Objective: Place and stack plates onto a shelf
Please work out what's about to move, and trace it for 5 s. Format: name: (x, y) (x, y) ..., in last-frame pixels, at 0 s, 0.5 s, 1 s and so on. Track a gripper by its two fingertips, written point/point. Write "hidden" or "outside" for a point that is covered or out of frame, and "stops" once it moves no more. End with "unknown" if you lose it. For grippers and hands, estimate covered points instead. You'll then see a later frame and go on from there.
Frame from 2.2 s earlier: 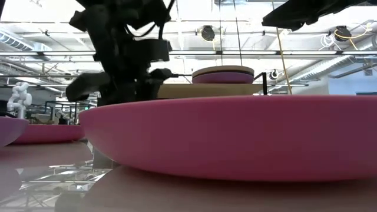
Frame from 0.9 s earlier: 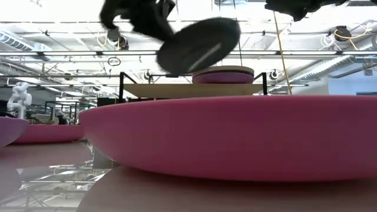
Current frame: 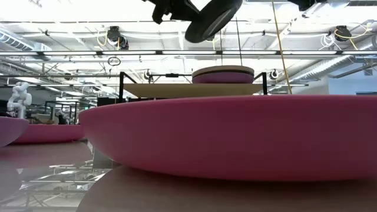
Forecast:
black plate: (214, 17) (214, 35) (217, 46) (220, 56) (221, 62) (217, 62) (215, 68) (215, 71) (215, 71) (216, 71) (219, 71)
beige plate: (223, 72) (223, 72) (223, 72) (222, 71) (221, 71) (217, 71) (215, 72) (215, 72) (215, 72) (216, 72) (219, 72)
black plate: (223, 75) (223, 75) (223, 75) (222, 75) (221, 75) (217, 75) (215, 76) (215, 76) (215, 76) (216, 76) (219, 76)
purple plate: (223, 78) (223, 78) (223, 78) (222, 78) (220, 78) (216, 79) (215, 79) (215, 79) (215, 79) (216, 79) (219, 79)
robot's left gripper: (203, 20)/(203, 20) (207, 39)/(206, 39) (217, 56)/(217, 57) (214, 62)/(213, 62) (212, 63)/(212, 63) (207, 56)/(206, 57) (196, 27)/(197, 29) (191, 19)/(193, 18) (181, 40)/(186, 38) (172, 68)/(176, 68) (183, 79)/(187, 80)
robot's right gripper: outside outside outside outside outside outside outside (283, 7)/(278, 13) (285, 17)/(281, 23) (282, 5)/(277, 11) (283, 7)/(278, 13)

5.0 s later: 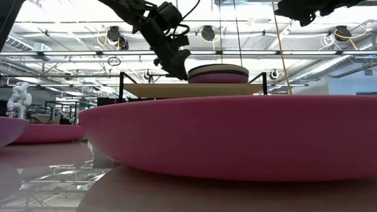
robot's left gripper: (183, 79)/(187, 80) (188, 76)/(192, 76) (173, 52)/(176, 51) (158, 18)/(161, 14) (151, 20)/(154, 15) stops
robot's right gripper: (283, 7)/(278, 13) (283, 7)/(278, 13) (284, 14)/(280, 20) (286, 27)/(282, 32) (287, 28)/(281, 33) (331, 65)/(317, 73) outside/(356, 87) outside outside outside (353, 96)/(353, 96)

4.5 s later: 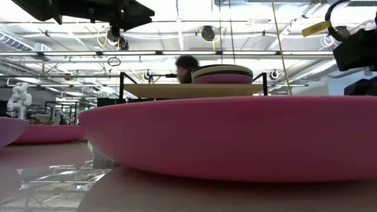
peach plate: hidden hidden hidden (230, 19) (201, 22) (178, 35) (167, 57) (161, 68) (161, 77) stops
robot's left gripper: (152, 19)/(155, 13) (152, 18)/(155, 13) (152, 16)/(155, 10) (152, 14)/(154, 8) (152, 12)/(154, 6) (148, 5)/outside (128, 17)/(133, 16) (128, 16)/(133, 16) (128, 17)/(133, 15) (131, 18)/(135, 16) (140, 27)/(144, 26)
robot's right gripper: outside (353, 96)/(353, 96) (275, 38)/(275, 38) (241, 22)/(241, 22) (216, 26)/(216, 26) (197, 38)/(197, 38) (192, 55)/(192, 55) (184, 65)/(184, 65) (184, 69)/(186, 70) (189, 36)/(190, 38) (233, 16)/(232, 19)

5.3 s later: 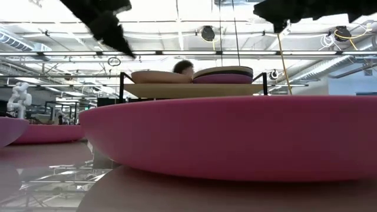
pink plate: (45, 134) (45, 134) (45, 134) (46, 134) (55, 128) (94, 102) (133, 76) (164, 55) (164, 59) (163, 63) (163, 67)
robot's left gripper: (137, 57)/(137, 58) (102, 99)/(93, 99) (98, 116)/(86, 118) (83, 133)/(71, 134) (80, 133)/(79, 133) (109, 74)/(108, 74) (145, 31)/(145, 31) (149, 59)/(149, 59) (146, 65)/(147, 65) stops
robot's right gripper: (258, 9)/(256, 13) (263, 11)/(261, 14) (265, 8)/(262, 11) (267, 6)/(264, 10) (267, 6)/(264, 10) (267, 6)/(264, 10) (267, 6)/(263, 10) (267, 6)/(263, 10) (265, 10)/(261, 14) stops

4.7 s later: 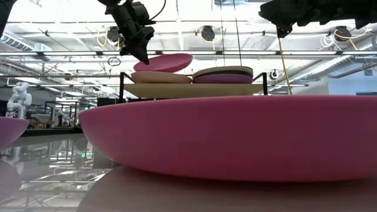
pink plate: (163, 64) (163, 69) (162, 74) stops
robot's left gripper: (147, 64)/(148, 64) (147, 65)/(148, 64) (146, 65)/(149, 63) (150, 33)/(152, 30) (149, 13)/(150, 8) (143, 21)/(142, 14) stops
robot's right gripper: (264, 10)/(261, 14) (264, 10)/(261, 14) (264, 10)/(261, 15) (267, 23)/(264, 27) (266, 37)/(264, 40) (252, 47)/(249, 49) (248, 52)/(242, 56) (247, 85)/(236, 90) (238, 86)/(230, 91) stops

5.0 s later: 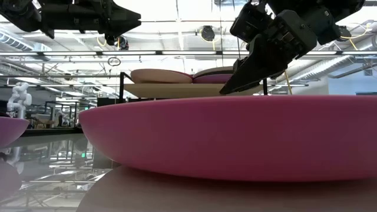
pink plate: (247, 137) (247, 137) (254, 137) (262, 138) (242, 112) (205, 68) (172, 37) (163, 55) (162, 72) stops
robot's left gripper: (142, 22)/(141, 16) (142, 22)/(141, 16) (142, 23)/(141, 17) (142, 23)/(141, 17) (142, 22)/(141, 16) (141, 16)/(141, 10) (139, 5)/outside (127, 7)/(127, 3) (127, 9)/(127, 5) (134, 24)/(134, 20) (134, 61)/(130, 58)
robot's right gripper: (237, 88)/(230, 93) (234, 123)/(223, 126) (236, 130)/(228, 131) (231, 129)/(230, 129) (208, 65)/(208, 65) (195, 38)/(195, 38) (197, 33)/(197, 33) (186, 58)/(186, 58) (185, 60)/(188, 62) (201, 23)/(204, 29) (253, 10)/(249, 20)

